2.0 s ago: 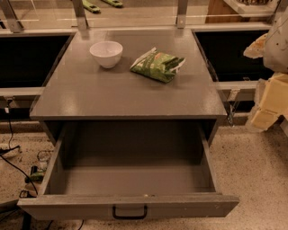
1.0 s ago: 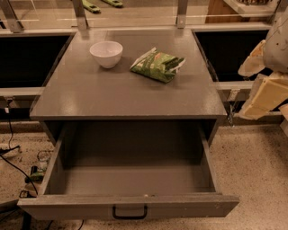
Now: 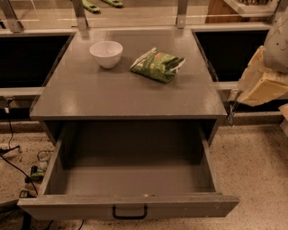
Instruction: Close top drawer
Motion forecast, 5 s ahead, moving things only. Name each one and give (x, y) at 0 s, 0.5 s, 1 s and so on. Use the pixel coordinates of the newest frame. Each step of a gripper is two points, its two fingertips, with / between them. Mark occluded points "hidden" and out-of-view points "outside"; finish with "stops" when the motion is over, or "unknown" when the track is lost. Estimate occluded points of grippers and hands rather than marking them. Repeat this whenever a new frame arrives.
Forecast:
robot gripper with yellow fingers: (239, 86)/(238, 99) (242, 90)/(242, 94) (249, 98)/(249, 103) (250, 111)/(250, 116) (244, 121)/(245, 126) (247, 134)/(248, 139) (250, 146)/(251, 152) (251, 185)/(253, 190) (244, 195)/(246, 200) (233, 210)/(235, 215) (221, 226)/(224, 228)

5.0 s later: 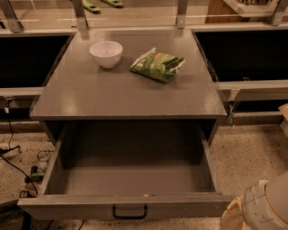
grey top drawer: (130, 170) (130, 168) (130, 164) (131, 161) (131, 153) (131, 153) (131, 153) (131, 153) (131, 152) (131, 145) (131, 143)
robot gripper with yellow fingers: (221, 226)/(224, 228) (217, 221)/(219, 226) (202, 209)/(205, 214) (200, 202)/(201, 207) (191, 187)/(193, 191) (193, 192)/(195, 197) (198, 202)/(200, 207) (195, 196)/(197, 201) (188, 185)/(189, 190) (183, 173)/(185, 177) (183, 172)/(184, 176)

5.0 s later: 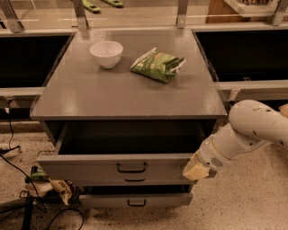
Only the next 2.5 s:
grey top drawer: (131, 143) (132, 139) (132, 136) (132, 133) stops
robot gripper with yellow fingers: (183, 172)/(184, 176) (179, 165)/(180, 169) (174, 158)/(176, 161) (173, 155)/(174, 158) (178, 159)/(179, 162) (181, 161)/(183, 165)

